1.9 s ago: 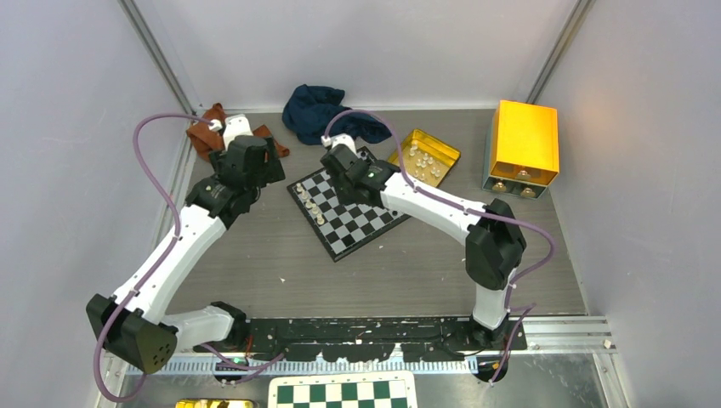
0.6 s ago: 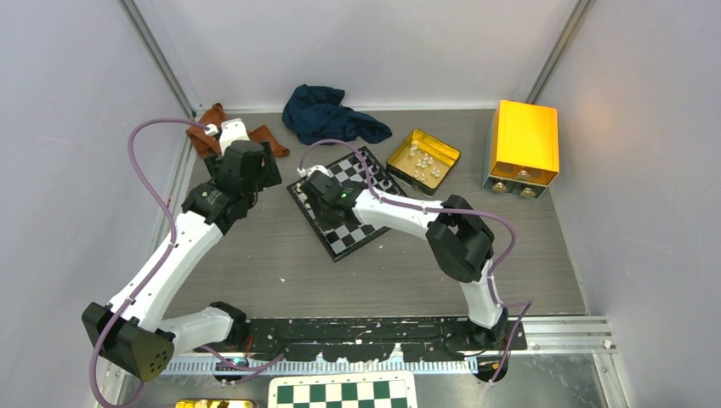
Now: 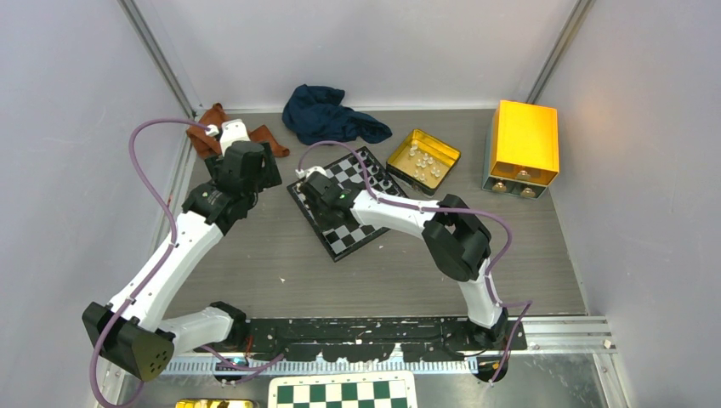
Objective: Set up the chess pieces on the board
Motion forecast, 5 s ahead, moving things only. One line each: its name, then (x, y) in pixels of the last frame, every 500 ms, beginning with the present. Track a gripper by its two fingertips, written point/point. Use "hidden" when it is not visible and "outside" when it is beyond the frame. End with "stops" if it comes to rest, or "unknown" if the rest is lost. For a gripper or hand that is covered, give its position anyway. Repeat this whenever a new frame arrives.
robot's right gripper: (322, 225)/(325, 223) (322, 224)/(324, 223) (322, 223)/(325, 221) (324, 223)/(327, 221) (326, 223)/(328, 221) (326, 231)/(335, 226) (329, 228)/(338, 222) (365, 167)/(379, 164) (403, 141)/(421, 142) (415, 133)/(429, 135) (413, 140)/(424, 142)

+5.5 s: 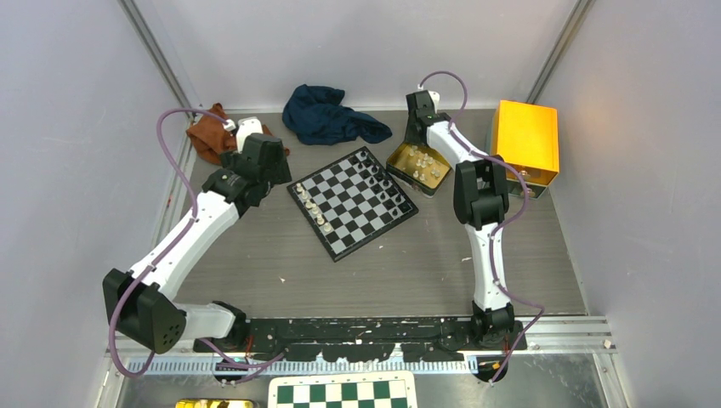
robot's right gripper: (413, 142)/(422, 143) (414, 143)/(421, 144) (415, 142)/(419, 143) (415, 142)/(418, 142) (421, 144)/(424, 144) (395, 153)/(398, 152) (354, 213)/(356, 212) (338, 241)/(340, 239) stops

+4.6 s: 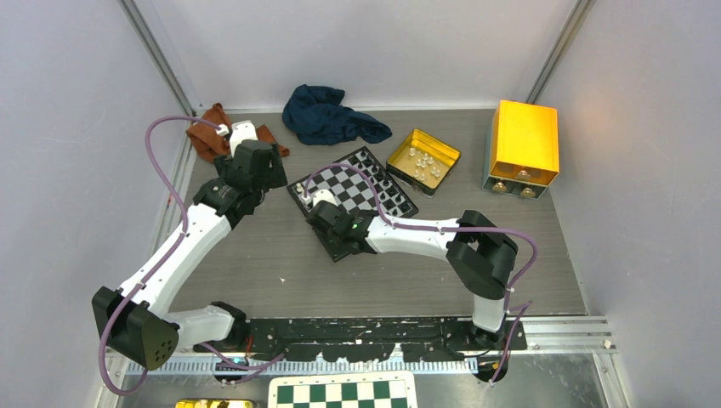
robot's right gripper: (333, 243)/(335, 242) (335, 241)/(338, 240) (335, 241)/(337, 239) (335, 241)/(338, 240) (337, 242)/(339, 241) (337, 248)/(345, 244) (330, 240)/(338, 235) (361, 165)/(377, 163) (398, 146)/(415, 147) (408, 141)/(423, 143) (406, 146)/(419, 148)

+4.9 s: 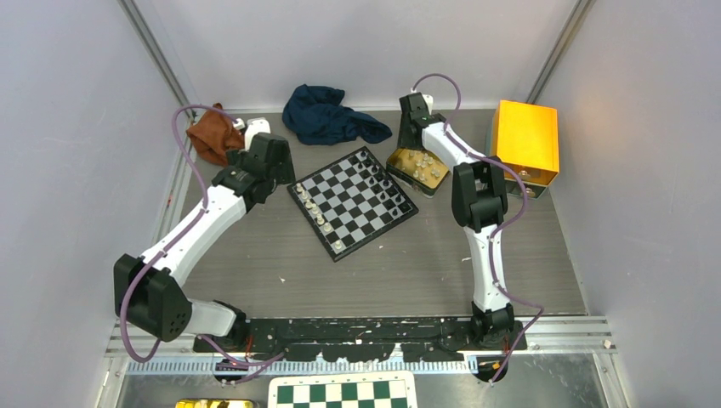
robot's right gripper: (406, 147)/(419, 148) (406, 148)/(416, 149) (409, 149)/(415, 150) (413, 149)/(415, 149) (416, 151)/(418, 152) (408, 149)/(410, 149) (364, 191)/(366, 190) (340, 220)/(342, 219) (336, 229)/(338, 228) (335, 236)/(337, 235) (331, 236)/(333, 235)

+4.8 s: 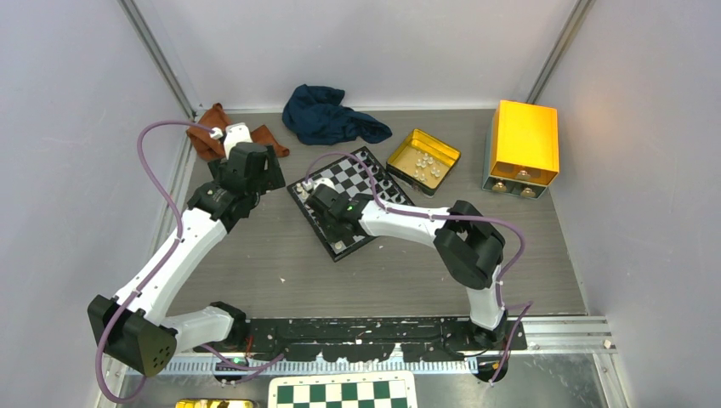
robot's left gripper: (238, 183)/(273, 173) (238, 183)/(273, 173) (238, 183)/(273, 173) (239, 184)/(274, 174) (239, 184)/(275, 174) (240, 184)/(275, 175) (244, 177)/(279, 168) (256, 173)/(290, 165) stops
robot's right gripper: (331, 236)/(333, 235) (330, 235)/(332, 234) (330, 235)/(332, 234) (332, 239)/(338, 235) (331, 237)/(337, 234) (329, 235)/(337, 230) (337, 191)/(351, 186) (403, 144)/(417, 144) (412, 154)/(424, 154) stops

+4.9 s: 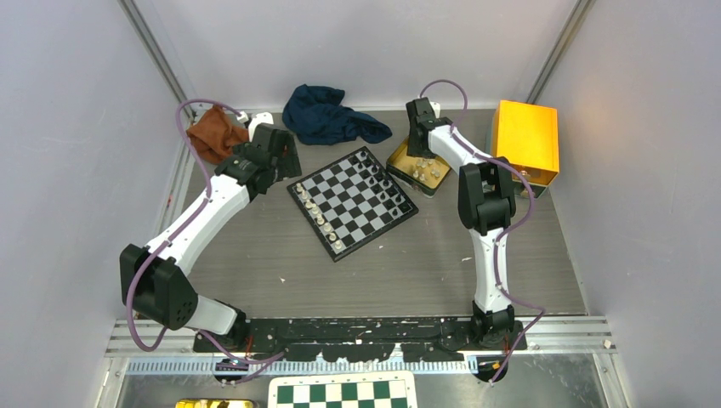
robot's left gripper: (256, 174)/(290, 166) (256, 174)/(290, 166) (256, 174)/(290, 167) (256, 174)/(290, 167) (255, 174)/(289, 168) (250, 176)/(285, 168) (238, 179)/(274, 170) (226, 188)/(263, 178) (226, 195)/(262, 184) (228, 196)/(265, 187) (230, 197)/(266, 189)
robot's right gripper: (416, 156)/(426, 157) (415, 158)/(423, 159) (416, 159)/(422, 159) (418, 160)/(421, 161) (418, 160)/(421, 160) (415, 154)/(417, 154) (373, 149)/(375, 149) (330, 161)/(332, 160) (318, 176)/(321, 175) (319, 189)/(321, 188) (317, 191)/(322, 188)

